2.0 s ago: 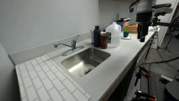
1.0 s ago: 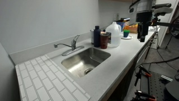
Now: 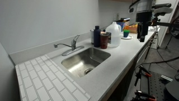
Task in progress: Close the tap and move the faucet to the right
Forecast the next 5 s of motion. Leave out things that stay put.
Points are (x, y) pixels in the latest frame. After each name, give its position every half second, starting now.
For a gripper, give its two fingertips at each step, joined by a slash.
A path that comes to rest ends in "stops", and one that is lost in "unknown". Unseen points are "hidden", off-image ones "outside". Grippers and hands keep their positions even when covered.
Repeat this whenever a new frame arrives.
gripper: (139, 38)/(141, 42) (139, 38)/(141, 42) (138, 38)/(141, 41) (127, 35)/(129, 38) (113, 32)/(113, 35) (105, 28)/(103, 30) (104, 28)/(102, 30) (97, 30)/(93, 32) (89, 26)/(84, 28) (81, 27)/(75, 29) (76, 32)/(71, 34)

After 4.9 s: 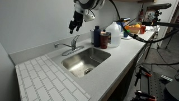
gripper: (77, 31)/(71, 33) (76, 34)/(70, 37) (78, 36)/(72, 38) (78, 38)/(72, 40) (78, 38)/(72, 40) (76, 33)/(71, 35) (71, 29)/(64, 31) (65, 30)/(58, 32) (65, 30)/(58, 32) (62, 34)/(55, 36) (57, 36)/(50, 38)

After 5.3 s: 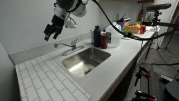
chrome faucet spout: (62, 45) (63, 45) (64, 45) (67, 45) (69, 45) (73, 45) (74, 45) (75, 45) stops
gripper: (54, 39)/(47, 40) (53, 45)/(45, 47) (56, 47)/(46, 48) (60, 48)/(49, 48) (65, 48)/(55, 48) (70, 48)/(61, 49) (72, 48)/(63, 50) (73, 48)/(63, 50) (73, 48)/(62, 50) (75, 47)/(63, 49) (75, 47)/(63, 49)

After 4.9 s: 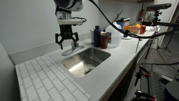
chrome faucet spout: (76, 45) (76, 45) (76, 45) (77, 45) (80, 44) (82, 43) stops
gripper: (75, 47)/(63, 49) (75, 47)/(63, 50) (75, 47)/(63, 50) (75, 47)/(63, 50) (82, 47)/(71, 50) (86, 46)/(75, 49) (88, 45)/(78, 49) (88, 44)/(77, 47) (86, 33)/(75, 34) (93, 27)/(83, 28) (95, 25)/(86, 27)

